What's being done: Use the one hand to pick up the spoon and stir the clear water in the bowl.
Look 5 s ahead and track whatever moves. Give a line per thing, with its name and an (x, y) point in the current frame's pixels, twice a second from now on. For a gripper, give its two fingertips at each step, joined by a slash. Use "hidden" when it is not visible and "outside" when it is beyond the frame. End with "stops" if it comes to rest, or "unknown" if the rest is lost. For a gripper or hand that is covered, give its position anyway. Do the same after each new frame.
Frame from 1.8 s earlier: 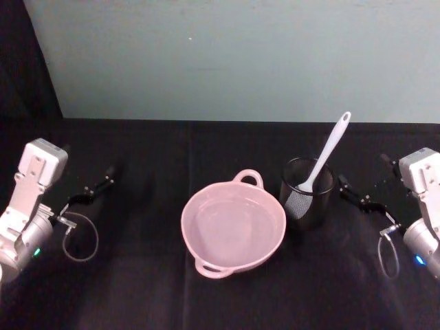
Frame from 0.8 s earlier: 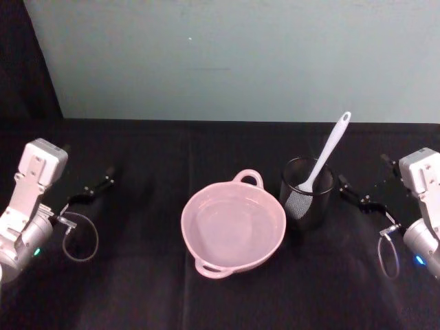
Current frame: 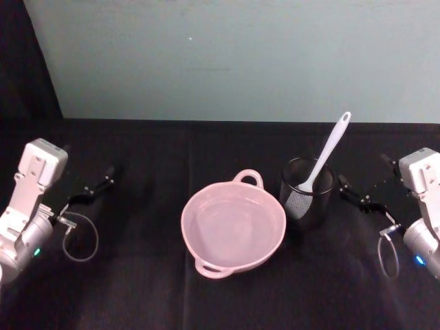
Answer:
white spatula spoon: (319, 167) (319, 167) (319, 167) (319, 167) (319, 167) (319, 167) (319, 167) (319, 166) (320, 160) (322, 136) (322, 127)
robot's right gripper: (343, 182)/(382, 161) (343, 182)/(382, 161) (357, 179)/(399, 162) (352, 162)/(385, 159) (328, 147)/(350, 152) (323, 129)/(340, 134) (320, 130)/(332, 134) (327, 130)/(331, 131) (331, 123)/(334, 122) (324, 96)/(328, 93) (320, 85)/(324, 82)

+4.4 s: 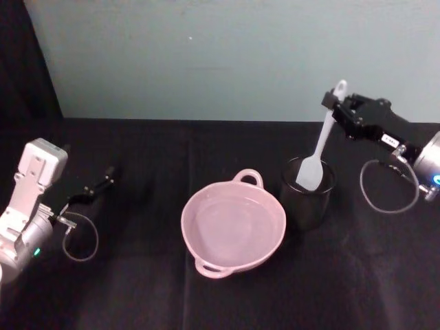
white spatula spoon: (322, 138) (322, 128) (322, 121) (310, 121) (275, 130) (241, 162) (231, 182) (223, 183) (219, 183) (219, 187) (219, 190)
robot's right gripper: (326, 101)/(330, 99) (320, 85)/(324, 81) (321, 86)/(325, 82) (320, 86)/(324, 83) (265, 88)/(269, 84) (232, 134)/(236, 130) (224, 154)/(227, 149) (211, 154)/(214, 150) (235, 137)/(239, 134) (251, 144)/(255, 140) (220, 164)/(224, 159)

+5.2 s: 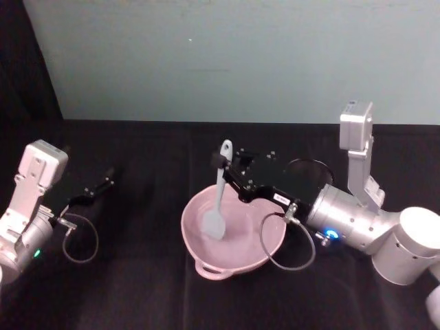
white spatula spoon: (219, 191) (223, 192) (228, 192) (226, 192) (225, 179) (251, 169) (251, 178) (224, 187) (232, 174) (255, 171) (252, 171)
robot's right gripper: (215, 159)/(218, 155) (239, 136)/(243, 133) (249, 146)/(253, 142) (218, 163)/(222, 158) (213, 150)/(217, 146) (254, 132)/(259, 129) (252, 149)/(256, 145) (217, 160)/(222, 155) (224, 142)/(228, 139) (256, 137)/(260, 134) (239, 156)/(244, 152)

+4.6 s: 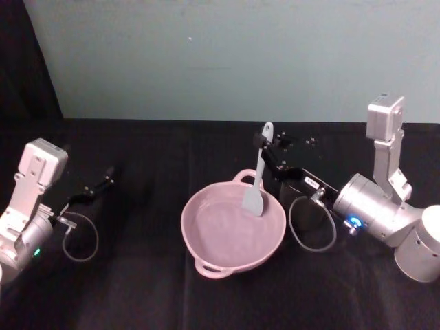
white spatula spoon: (259, 171) (250, 171) (241, 172) (238, 174) (256, 175) (224, 191) (218, 181) (249, 171) (242, 176) (224, 184) (227, 183)
robot's right gripper: (257, 140)/(261, 137) (230, 159)/(235, 155) (209, 155)/(213, 151) (239, 140)/(244, 136) (252, 146)/(256, 142) (217, 164)/(221, 160) (207, 149)/(211, 145) (250, 136)/(254, 133) (249, 150)/(254, 146) (208, 167)/(212, 163) (222, 151)/(226, 148)

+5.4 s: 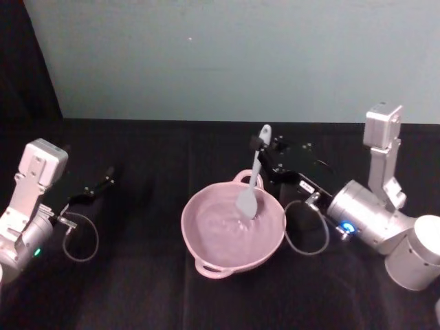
white spatula spoon: (255, 173) (251, 185) (215, 201) (225, 187) (255, 177) (242, 190) (216, 194) (225, 192) (235, 190) (247, 182) (272, 156)
robot's right gripper: (253, 142)/(258, 139) (249, 157)/(253, 153) (203, 176)/(208, 171) (218, 156)/(223, 152) (257, 144)/(261, 141) (237, 164)/(241, 160) (206, 163)/(210, 159) (229, 145)/(233, 142) (257, 142)/(262, 139) (229, 160)/(233, 156) (208, 154)/(212, 149)

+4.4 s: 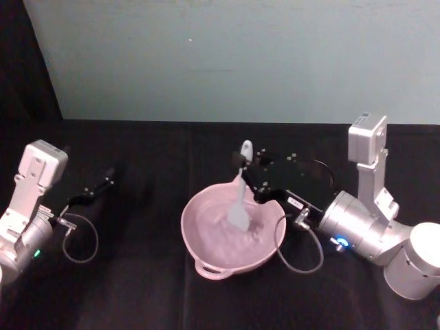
white spatula spoon: (242, 188) (267, 161) (292, 135) (312, 119) (312, 141) (312, 161) (314, 169) (319, 171) stops
robot's right gripper: (238, 157)/(242, 153) (207, 160)/(211, 156) (255, 102)/(259, 97) (315, 79)/(320, 75) (321, 102)/(325, 99) (317, 124)/(320, 122) (318, 133)/(321, 132) (323, 143)/(335, 141) (325, 153)/(350, 145) (360, 168)/(398, 152) (348, 184)/(385, 166)

